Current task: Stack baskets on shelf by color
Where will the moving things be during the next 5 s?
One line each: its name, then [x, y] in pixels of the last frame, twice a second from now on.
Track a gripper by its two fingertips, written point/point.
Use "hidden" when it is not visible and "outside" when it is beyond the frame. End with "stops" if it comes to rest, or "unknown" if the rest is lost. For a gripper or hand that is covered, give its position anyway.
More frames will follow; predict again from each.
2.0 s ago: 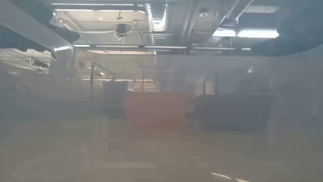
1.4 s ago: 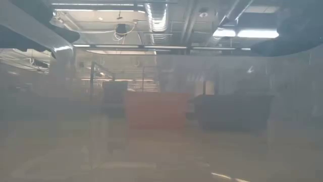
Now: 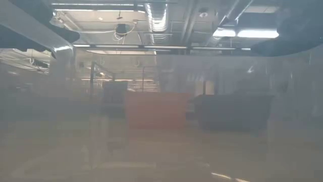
robot's left gripper: [77, 38]/[77, 38] [79, 38]/[79, 38] [83, 38]/[83, 38] [85, 36]/[85, 36] [74, 48]/[74, 48] [54, 69]/[54, 69] [41, 78]/[42, 78] [31, 86]/[44, 90] [30, 100]/[41, 103] [44, 94]/[44, 94] [103, 29]/[103, 29]
robot's right gripper: [253, 50]/[252, 52] [253, 50]/[252, 52] [253, 50]/[252, 52] [251, 44]/[250, 46] [251, 33]/[250, 35] [253, 25]/[252, 28] [252, 36]/[251, 39] [261, 8]/[259, 11] outside stops

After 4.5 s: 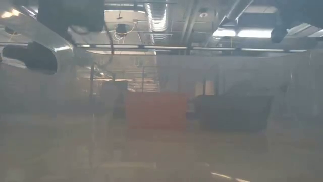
robot's left gripper: [44, 94]/[44, 94] [103, 29]/[103, 29] [115, 50]/[115, 50] [117, 79]/[117, 79] [119, 81]/[119, 81] [113, 82]/[113, 82] [110, 83]/[110, 83] [109, 87]/[109, 87] [116, 81]/[122, 81] [151, 55]/[156, 51] [161, 75]/[161, 75]

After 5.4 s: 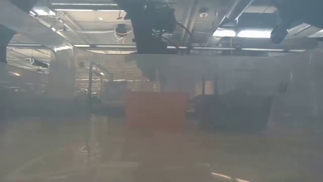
robot's left gripper: [151, 81]/[151, 81] [142, 83]/[142, 83] [142, 61]/[142, 61] [129, 64]/[129, 64] [123, 60]/[123, 60] [101, 69]/[101, 69] [106, 79]/[106, 79] [129, 71]/[129, 71] [154, 72]/[154, 72] [158, 91]/[158, 91] [148, 88]/[148, 88]

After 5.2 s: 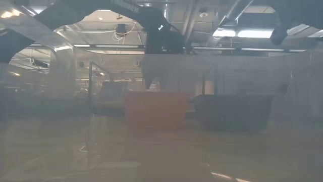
robot's left gripper: [146, 87]/[146, 87] [143, 84]/[143, 84] [144, 64]/[144, 64] [126, 65]/[126, 65] [107, 75]/[107, 75] [118, 76]/[118, 76] [136, 67]/[136, 67] [160, 55]/[160, 55] [157, 90]/[157, 90] [155, 88]/[155, 88] [145, 88]/[145, 88]

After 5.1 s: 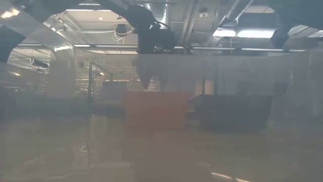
robot's left gripper: [145, 88]/[145, 88] [148, 58]/[148, 58] [117, 16]/[117, 16] [65, 35]/[65, 34] [44, 68]/[44, 69] [40, 71]/[48, 75] [38, 70]/[47, 72] [49, 74]/[55, 75] [48, 83]/[53, 83] [46, 96]/[55, 98] [49, 101]/[49, 101]

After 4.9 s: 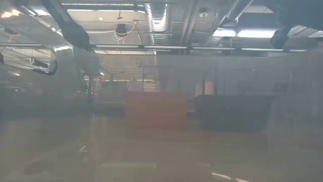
small black slotted basket: [69, 107] [67, 94] [88, 51] [110, 18] [130, 28] [142, 29] [145, 26] [146, 25] [148, 22] [149, 21] [150, 18]
robot's left gripper: [46, 103]/[49, 104] [42, 79]/[42, 79] [59, 47]/[59, 47] [102, 23]/[102, 23] [119, 36]/[119, 36] [131, 34]/[131, 34] [132, 33]/[132, 33] [133, 31]/[133, 31] [134, 29]/[134, 29] [135, 28]/[135, 28] [137, 24]/[137, 24]
robot's right gripper: outside/[263, 2] outside/[264, 2] outside outside [188, 4]/[188, 4] outside [151, 14]/[158, 18] [152, 12]/[153, 13] outside [162, 4]/[170, 9] [153, 12]/[162, 17]

